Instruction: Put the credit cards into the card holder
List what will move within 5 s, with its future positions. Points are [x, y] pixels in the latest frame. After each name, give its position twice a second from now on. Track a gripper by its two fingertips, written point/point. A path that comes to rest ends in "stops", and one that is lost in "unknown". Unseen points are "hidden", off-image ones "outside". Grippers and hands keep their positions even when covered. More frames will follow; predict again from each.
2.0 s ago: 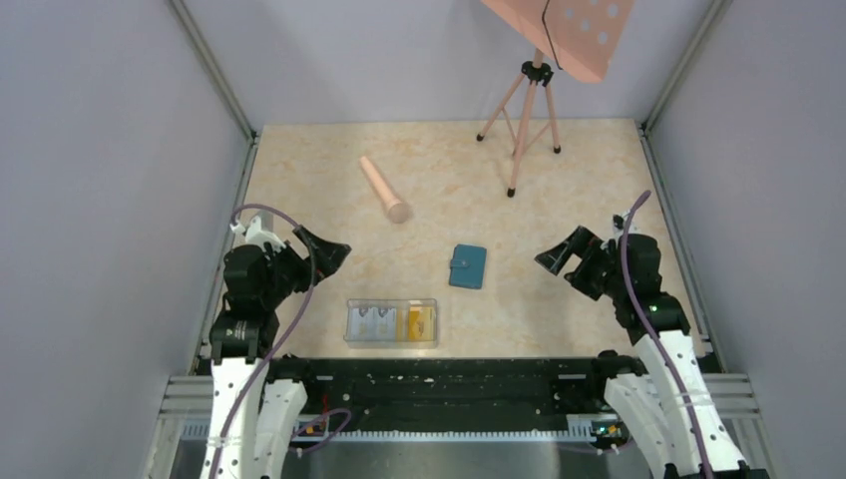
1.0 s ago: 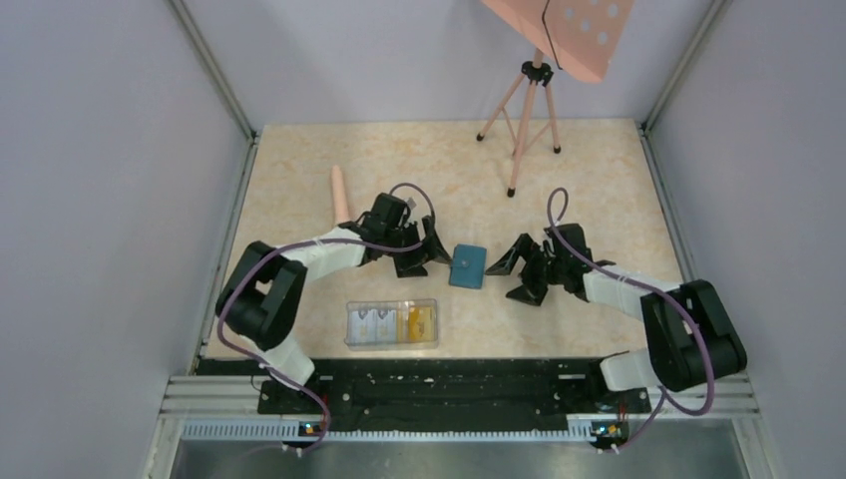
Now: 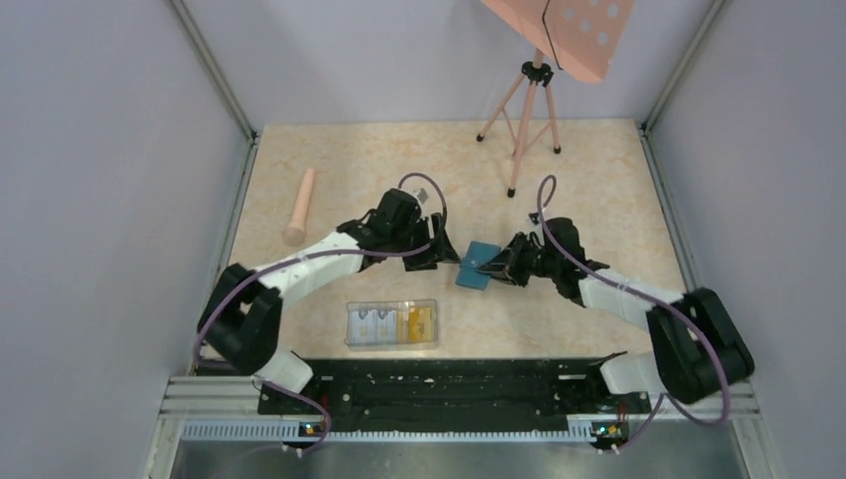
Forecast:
blue card holder: [477, 266] [497, 287] [499, 298] [496, 302] [477, 310] [473, 318] [478, 326] [483, 329] [488, 330] stops
robot's left gripper: [437, 266]/[459, 260] [447, 304]/[463, 299] [475, 322]/[487, 320] [488, 320]/[488, 320] [463, 330]/[464, 330] [465, 342]/[466, 342] [470, 349]/[470, 349] [452, 330]/[478, 331] [449, 317]/[487, 331] [464, 319]/[486, 329] [474, 322]/[481, 325]
robot's right gripper: [478, 270]/[479, 271] [497, 292]/[498, 293] [498, 303]/[498, 303] [497, 304]/[503, 313] [493, 303]/[498, 311] [490, 301]/[489, 306] [490, 310]/[489, 313] [491, 314]/[491, 314] [497, 314]/[498, 315] stops

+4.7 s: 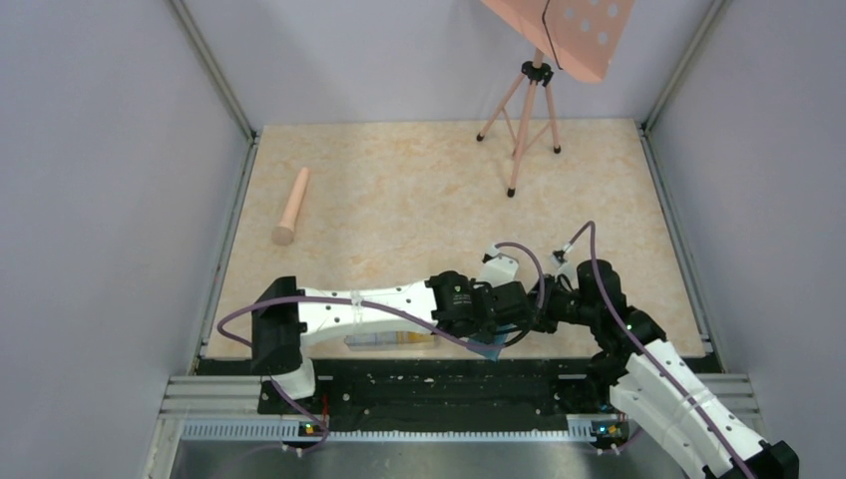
blue card holder: [492, 331] [491, 337] [490, 342] [490, 343] [490, 343] [480, 344] [452, 336] [446, 321] [467, 333] [474, 333] [473, 329]
robot's left gripper: [474, 323]/[484, 327] [434, 317]/[441, 318] [414, 316]/[444, 318] [457, 321]/[478, 325] [456, 329]/[472, 333] [466, 335]/[466, 335] [437, 314]/[437, 314] [444, 309]/[444, 309] [459, 313]/[459, 313] [469, 304]/[469, 304] [431, 286]/[456, 298]
robot's right gripper: [500, 316]/[500, 317] [501, 322]/[501, 322] [501, 327]/[501, 327] [501, 327]/[501, 328] [501, 327]/[502, 328] [501, 327]/[502, 328] [493, 307]/[509, 315] [488, 283]/[502, 274] [472, 311]/[471, 291] [463, 322]/[467, 309] [469, 303]/[470, 303]

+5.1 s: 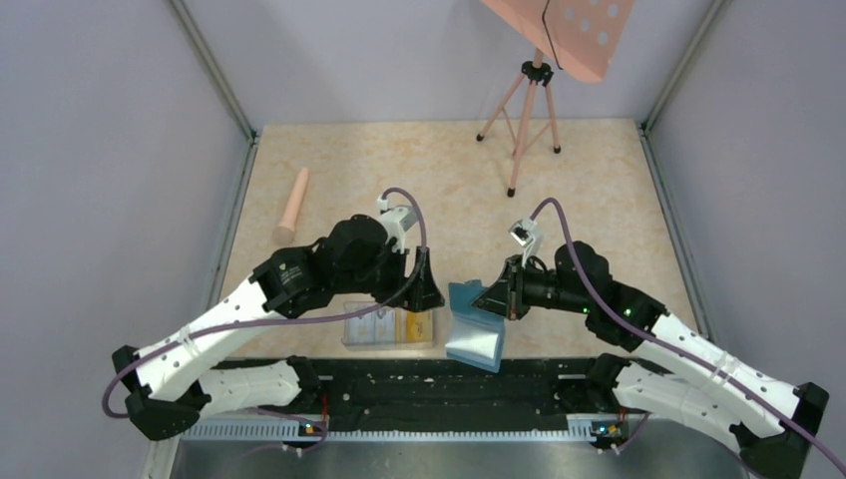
robot's left gripper: [414, 293]/[443, 300] [404, 329]/[431, 326] [427, 331]/[441, 329] [427, 333]/[438, 332] [433, 345]/[443, 345] [436, 343]/[449, 343] [445, 332]/[461, 331] [424, 332]/[443, 331] [430, 342]/[449, 342] [439, 346]/[459, 347] [445, 346]/[464, 347]

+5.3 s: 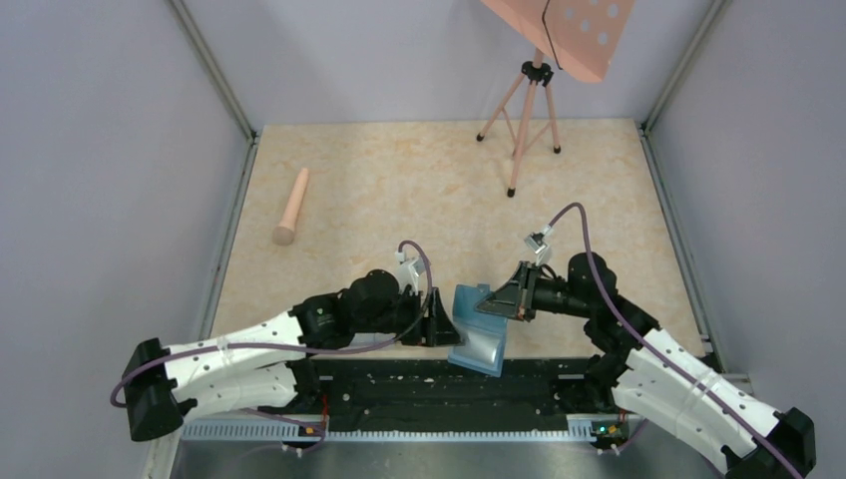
blue card holder: [478, 329] [480, 328] [485, 332] [488, 334] [488, 336] [485, 337] [477, 333] [475, 331] [466, 333] [443, 337] [458, 353]
robot's left gripper: [445, 339]/[464, 340] [438, 325]/[460, 327] [466, 328]/[495, 344] [463, 342]/[489, 356] [441, 324]/[470, 335] [436, 320]/[472, 330] [447, 320]/[470, 328] [468, 318]/[476, 323] [468, 318]/[468, 318] [439, 325]/[439, 325] [463, 339]/[463, 339]
robot's right gripper: [476, 305]/[476, 305] [479, 302]/[479, 302] [484, 308]/[484, 308] [485, 309]/[485, 309] [485, 311]/[485, 311] [482, 314]/[482, 314] [475, 305]/[475, 305] [472, 302]/[472, 302] [472, 296]/[477, 297] [476, 301]/[498, 295] [469, 322]/[479, 307]

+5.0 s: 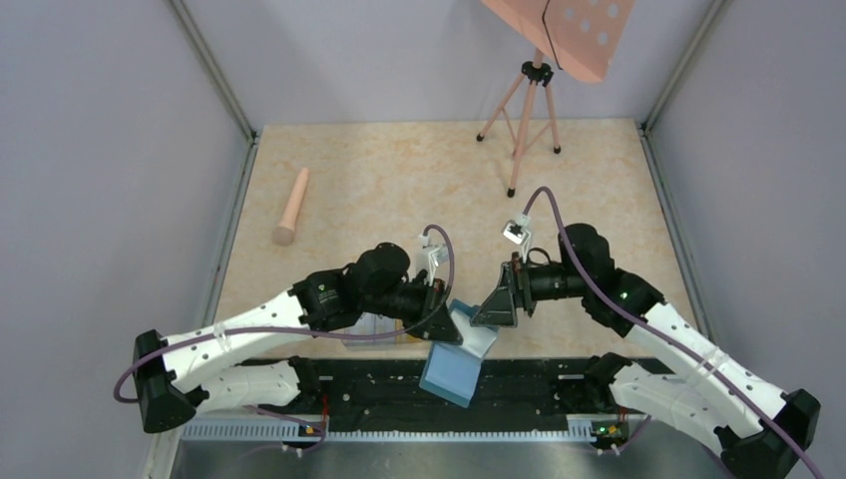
blue card holder: [457, 353] [463, 353] [458, 360] [465, 330] [487, 295] [503, 301] stops
robot's left gripper: [462, 339]/[462, 339] [468, 339]/[468, 339] [461, 346]/[461, 346] [437, 304]/[460, 312] [412, 298]/[440, 303] [413, 303]/[442, 307] [409, 302]/[438, 306] [414, 317]/[444, 318] [410, 323]/[440, 319] [394, 322]/[421, 313] [384, 330]/[404, 323]
robot's right gripper: [469, 320]/[480, 306] [464, 336]/[465, 329] [467, 339]/[468, 339] [468, 320]/[469, 320] [504, 276]/[504, 276] [513, 290]/[519, 297] [522, 274]/[547, 296] [519, 279]/[528, 284] [524, 308]/[525, 308] [522, 307]/[524, 307] [502, 303]/[510, 306]

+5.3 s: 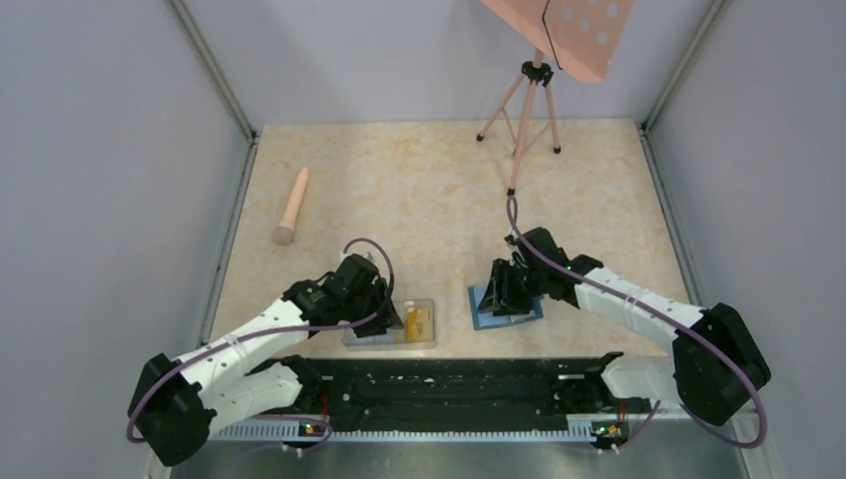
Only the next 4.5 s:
robot's left gripper: [386, 331]/[401, 325] [396, 334]/[406, 331] [401, 329]/[412, 326] [404, 332]/[409, 330] [410, 331]/[410, 331] [410, 330]/[410, 330] [409, 332]/[414, 332] [410, 329]/[412, 329] [415, 328]/[421, 327] [393, 326]/[416, 324]
robot's right gripper: [479, 310]/[492, 313] [437, 325]/[452, 327] [433, 328]/[438, 328] stops

